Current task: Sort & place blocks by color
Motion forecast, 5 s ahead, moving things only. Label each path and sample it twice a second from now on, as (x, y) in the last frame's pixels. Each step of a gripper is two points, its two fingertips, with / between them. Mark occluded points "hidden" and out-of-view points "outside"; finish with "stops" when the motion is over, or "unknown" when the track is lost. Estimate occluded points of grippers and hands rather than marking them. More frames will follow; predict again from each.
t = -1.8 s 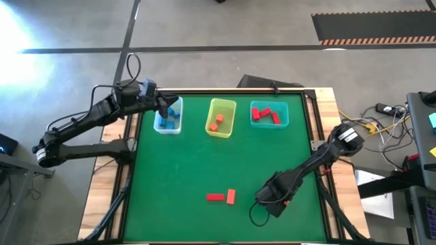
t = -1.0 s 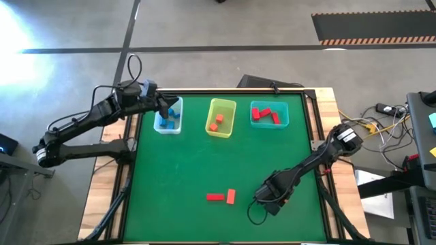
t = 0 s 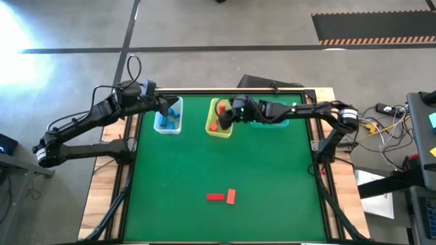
robot's left gripper: (177, 98)/(178, 98) (177, 97)/(178, 98) (176, 95)/(177, 96) (176, 96)/(177, 97) (187, 117)/(188, 118) (196, 150)/(196, 152) (197, 185)/(196, 187) (210, 190)/(208, 198) (214, 190)/(212, 202) (216, 192)/(215, 202) (213, 195)/(212, 199)
robot's right gripper: (221, 114)/(223, 113) (216, 101)/(219, 100) (216, 103)/(220, 101) (219, 104)/(224, 101) (233, 127)/(237, 122) (248, 175)/(251, 167) (262, 185)/(265, 178) (260, 179)/(263, 172) (262, 178)/(265, 171) (263, 178)/(266, 170) (260, 172)/(264, 165)

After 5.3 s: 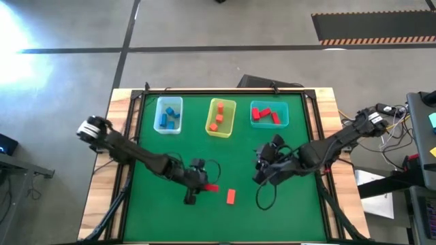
long red block: (210, 187) (217, 163) (220, 148) (221, 141) (222, 140) (224, 140) (228, 130) (232, 123) hidden (265, 120) (265, 120)
robot's left gripper: (209, 186)/(208, 190) (216, 160)/(216, 164) (220, 147)/(220, 152) (219, 139)/(219, 144) (224, 140)/(224, 145) (224, 138)/(224, 147) (225, 136)/(225, 144) (224, 131)/(226, 139) (224, 129)/(226, 137) stops
robot's right gripper: (252, 160)/(255, 153) (233, 152)/(235, 143) (231, 142)/(233, 132) (230, 139)/(231, 127) (225, 141)/(226, 130) (226, 136)/(226, 131) (227, 131)/(228, 126) (238, 110)/(240, 106) (265, 103)/(268, 101) (268, 107)/(272, 105) (266, 107)/(272, 105)

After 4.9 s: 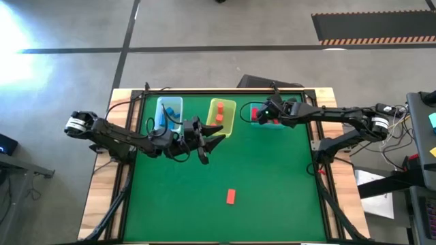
robot's left gripper: (223, 127)/(225, 134) (223, 127)/(225, 134) (216, 142)/(218, 146) (212, 163)/(212, 163) (229, 186)/(229, 186) (227, 197)/(231, 199) (226, 191)/(234, 195) (218, 186)/(227, 191) (209, 182)/(219, 185) (204, 183)/(213, 186) (204, 185)/(209, 187)
robot's right gripper: (267, 107)/(273, 104) (255, 114)/(260, 111) (246, 120)/(249, 117) (249, 135)/(251, 132) stops

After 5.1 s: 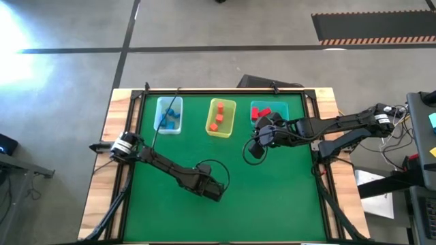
robot's left gripper: (204, 185)/(209, 187) (212, 156)/(217, 158) (229, 109)/(233, 111) (222, 109)/(228, 112) (223, 114)/(227, 119) (191, 134)/(191, 138) (172, 143)/(172, 143) (172, 147)/(172, 147) stops
robot's right gripper: (251, 134)/(252, 131) (251, 131)/(252, 129) (253, 127)/(254, 124) (252, 127)/(253, 125) (252, 129)/(253, 126) (258, 131)/(258, 129) (267, 127)/(267, 126) (274, 124)/(275, 123) (285, 118)/(286, 116) stops

